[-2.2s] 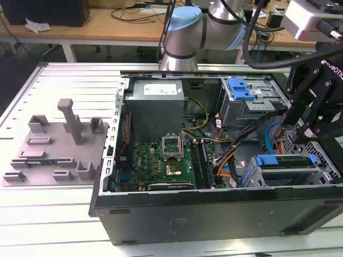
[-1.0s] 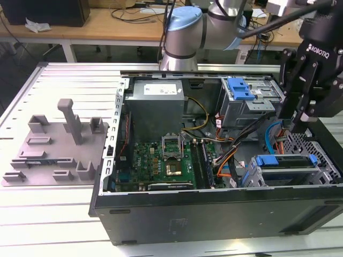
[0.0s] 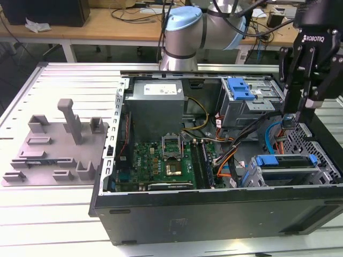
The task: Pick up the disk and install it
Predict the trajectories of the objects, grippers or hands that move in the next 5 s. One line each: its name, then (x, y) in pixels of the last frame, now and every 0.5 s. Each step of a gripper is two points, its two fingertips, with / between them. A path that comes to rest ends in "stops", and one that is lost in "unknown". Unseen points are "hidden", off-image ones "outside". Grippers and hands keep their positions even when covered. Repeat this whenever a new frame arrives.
gripper: (290, 111)/(303, 119) (288, 102)/(301, 108) (292, 92)/(303, 97) (295, 88)/(307, 93) (290, 93)/(300, 98) (290, 95)/(299, 100) (294, 93)/(303, 94) (292, 97)/(301, 98) (291, 103)/(299, 106) (290, 110)/(298, 112) (288, 117)/(295, 119)

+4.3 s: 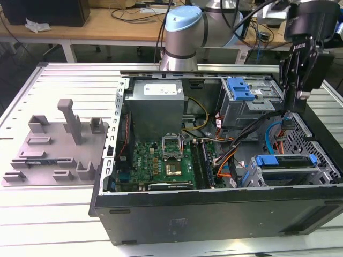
gripper: (290, 108)/(299, 110) (288, 114)/(297, 117) (290, 117)/(294, 119) (292, 117)/(297, 119) (291, 117)/(296, 118) (290, 119)/(295, 120) (288, 118)/(293, 118) (289, 117)/(293, 117) (288, 119)/(292, 119) stops

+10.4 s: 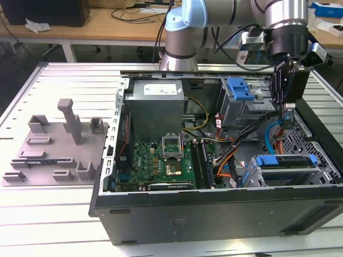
black SATA power connector: (288, 125) (289, 128) (290, 131) (291, 135) (293, 138) (294, 139) (295, 139) (296, 140) (297, 140) (294, 137) (290, 133)
gripper: (289, 121)/(290, 121) (293, 118)/(295, 118) (296, 124)/(298, 124) (296, 128)/(298, 129) (296, 133)/(298, 134) (297, 135)/(298, 136) (299, 136)/(301, 137) (299, 136)/(301, 137) (301, 135)/(303, 136) (296, 131)/(298, 133) (290, 126)/(292, 128)

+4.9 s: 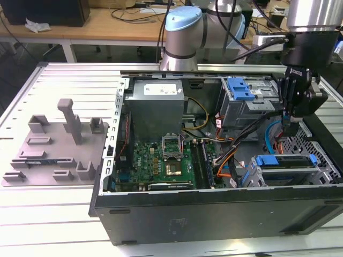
black SATA power connector: (289, 132) (290, 134) (291, 134) (293, 135) (295, 138) (298, 142) (298, 144) (299, 145) stops
gripper: (291, 127)/(293, 129) (289, 125)/(291, 127) (293, 130)/(295, 132) (295, 130)/(297, 132) (297, 131)/(299, 133) (300, 136)/(302, 139) (302, 140)/(303, 142) stops

